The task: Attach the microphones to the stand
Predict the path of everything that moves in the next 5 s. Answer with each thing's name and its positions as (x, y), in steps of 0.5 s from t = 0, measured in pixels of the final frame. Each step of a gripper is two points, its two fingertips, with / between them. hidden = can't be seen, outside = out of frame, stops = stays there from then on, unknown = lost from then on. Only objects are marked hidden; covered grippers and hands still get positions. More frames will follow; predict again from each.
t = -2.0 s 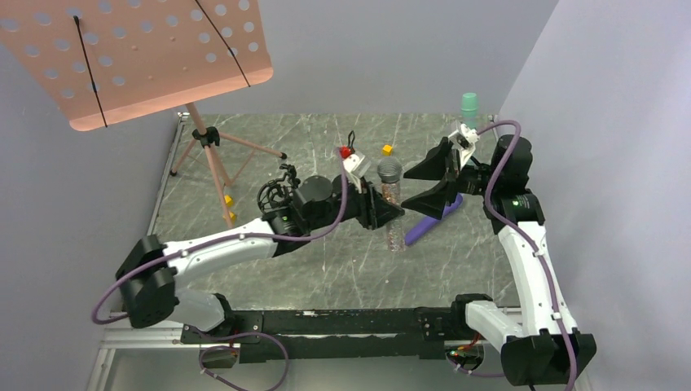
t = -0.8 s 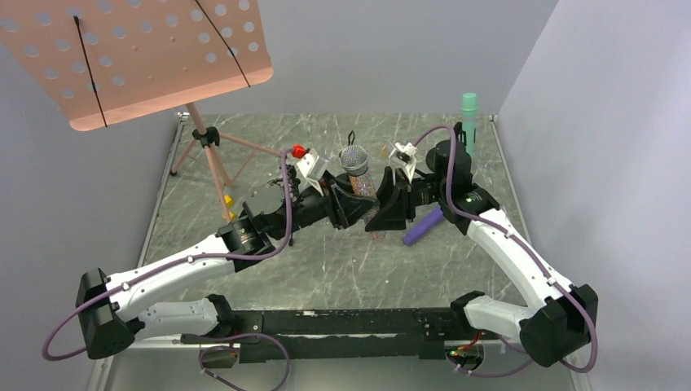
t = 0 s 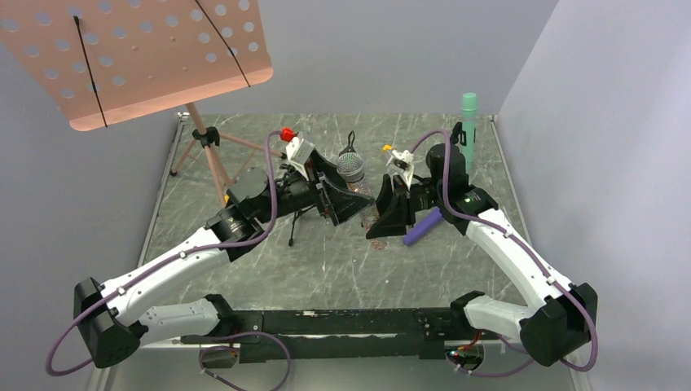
glittery microphone with silver head: (361, 197) (361, 199) (280, 193) (267, 165) (266, 162) (265, 161) (267, 160) (269, 160) (269, 162) (272, 176) (276, 190)
robot's left gripper: (362, 177)/(374, 198) (369, 186)/(374, 194) (289, 179)/(299, 189) (262, 149)/(277, 155) (262, 142)/(276, 148) (264, 147)/(277, 153) (266, 146)/(279, 153) (269, 146)/(282, 154) (269, 148)/(281, 157) (273, 162)/(284, 170) (280, 179)/(290, 186)
robot's right gripper: (365, 234)/(361, 224) (366, 237)/(361, 225) (391, 226)/(390, 196) (390, 231)/(392, 203) stops

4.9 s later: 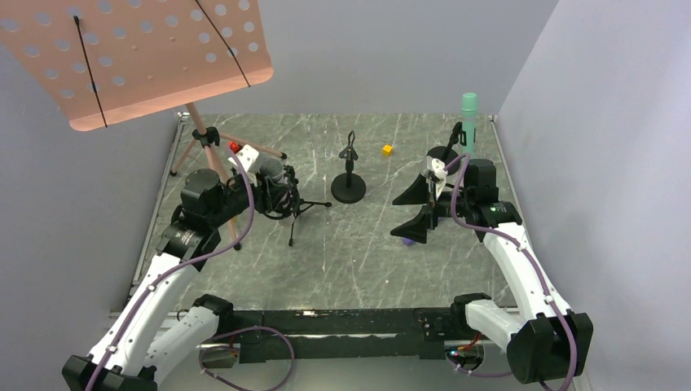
black round-base microphone stand: (349, 176) (349, 176) (349, 176) (349, 176) (349, 176) (349, 176) (347, 177) (361, 211) (366, 254) (366, 260) (366, 260)
robot's left gripper: (279, 178)/(290, 186) (279, 183)/(290, 190) (263, 185)/(290, 199) (250, 191)/(279, 205) (236, 226)/(264, 236) (233, 228)/(260, 235) (235, 227)/(261, 234) (254, 231)/(276, 248) (273, 230)/(289, 254) stops
robot's right gripper: (391, 230)/(393, 202) (391, 231)/(393, 203) (394, 229)/(397, 202) (398, 223)/(404, 197) (358, 192)/(370, 167) (343, 170)/(358, 153) (340, 163)/(344, 158) (347, 205)/(347, 197) (359, 255)/(354, 248) (370, 262)/(358, 244) (384, 250)/(374, 225)

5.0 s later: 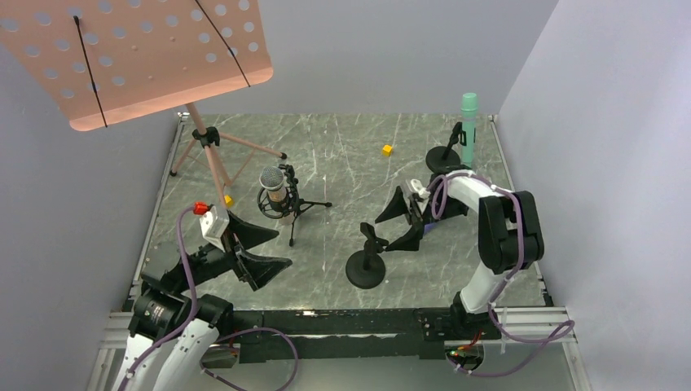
black round-base microphone stand: (366, 260) (366, 260) (366, 260) (366, 260) (366, 260) (366, 258) (367, 253) (366, 245) (366, 242) stops
robot's left gripper: (278, 232)/(291, 258) (283, 231)/(293, 261) (334, 223)/(333, 264) (369, 204)/(359, 240) (374, 214)/(366, 240) (374, 229)/(371, 241) (364, 227)/(364, 233) (367, 214)/(370, 220) (358, 199)/(374, 223) (328, 185)/(356, 210) (306, 201)/(333, 219)
robot's right gripper: (385, 249)/(375, 223) (403, 234)/(406, 203) (401, 236)/(406, 206) (403, 244)/(408, 212) (403, 245)/(408, 213) (403, 244)/(407, 213) (403, 244)/(407, 213) (405, 241)/(411, 211) (411, 230)/(423, 205) (417, 210)/(437, 205) (432, 202)/(457, 214)

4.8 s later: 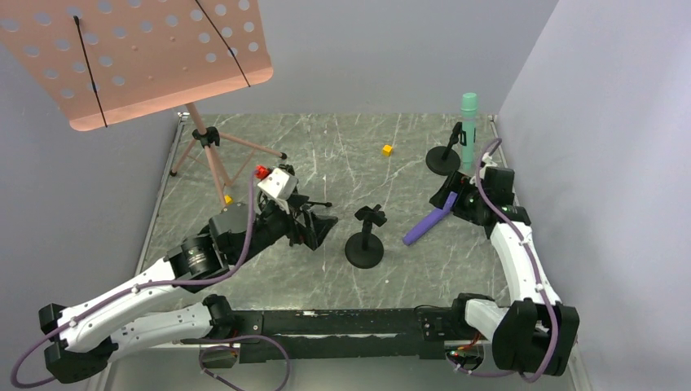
purple microphone: (435, 218) (435, 218) (435, 220) (433, 216) (420, 211) (403, 206) (392, 203) (391, 204) (390, 204) (378, 202) (348, 206)
robot's left gripper: (308, 198)/(336, 217) (306, 211)/(333, 228) (305, 214)/(332, 230) (307, 215)/(331, 233) (328, 209)/(349, 231) (361, 180)/(381, 202) (375, 181)/(394, 200) (384, 190)/(397, 203) (389, 191)/(398, 201) (381, 189)/(389, 201) (351, 189)/(359, 203)
robot's right gripper: (431, 199)/(456, 211) (431, 207)/(452, 218) (431, 212)/(444, 220) (429, 211)/(438, 216) (417, 182)/(426, 177) (391, 206)/(391, 194) (388, 215)/(386, 203) (387, 214)/(385, 202) (386, 214)/(384, 202) (386, 219)/(381, 196) (390, 230)/(386, 196)

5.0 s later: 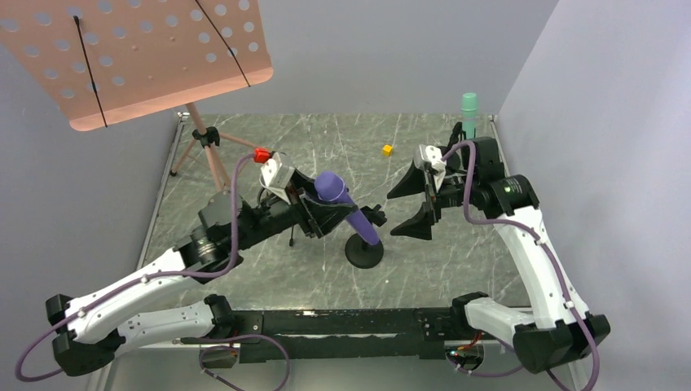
purple microphone: (345, 206) (331, 223) (316, 239) (320, 238) (325, 233) (332, 224) (344, 216) (356, 208) (361, 207) (363, 210) (365, 212)
robot's left gripper: (348, 190)/(356, 204) (318, 206)/(327, 222) (321, 227)/(329, 242) (321, 231)/(329, 247) (326, 228)/(334, 244) (334, 210)/(342, 227) (345, 189)/(351, 206) (364, 195)/(368, 210) (371, 196)/(375, 209) (374, 200)/(378, 213) (377, 201)/(381, 214)
robot's right gripper: (390, 231)/(387, 196) (387, 238)/(385, 204) (374, 231)/(370, 199) (373, 235)/(369, 205) (377, 236)/(372, 210) (375, 231)/(372, 214) stops

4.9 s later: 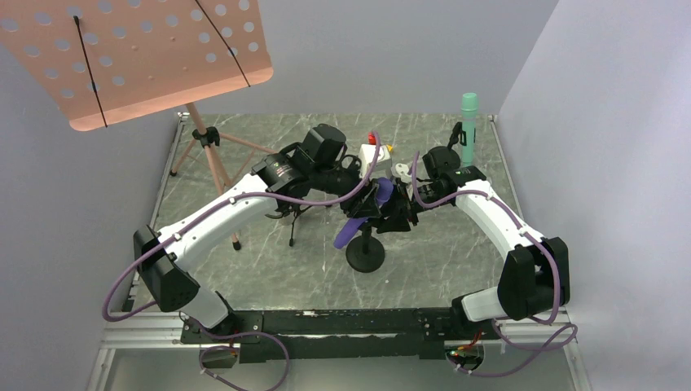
purple microphone: (365, 212) (364, 216) (364, 220) (364, 217) (365, 216) (365, 216) (365, 216) (365, 216) (365, 215) (360, 206) (353, 152)
black round-base microphone stand: (366, 243) (366, 243) (366, 243) (366, 243) (366, 243) (366, 243) (366, 243) (366, 243) (366, 242) (371, 234) (362, 184)
robot's left gripper: (377, 200)/(381, 214) (379, 203)/(382, 217) (378, 209)/(382, 223) (378, 206)/(382, 220) (371, 189)/(383, 219) (323, 194)/(339, 229) (286, 219)/(305, 248) (279, 227)/(297, 252) (279, 229)/(297, 252) stops
robot's right gripper: (376, 230)/(373, 219) (376, 230)/(373, 220) (377, 231)/(374, 221) (378, 240)/(372, 214) (381, 237)/(376, 208) (388, 236)/(383, 207) (376, 246)/(374, 222) (362, 240)/(359, 218) (362, 235)/(361, 224) (362, 224)/(361, 217) (352, 169)/(353, 163)

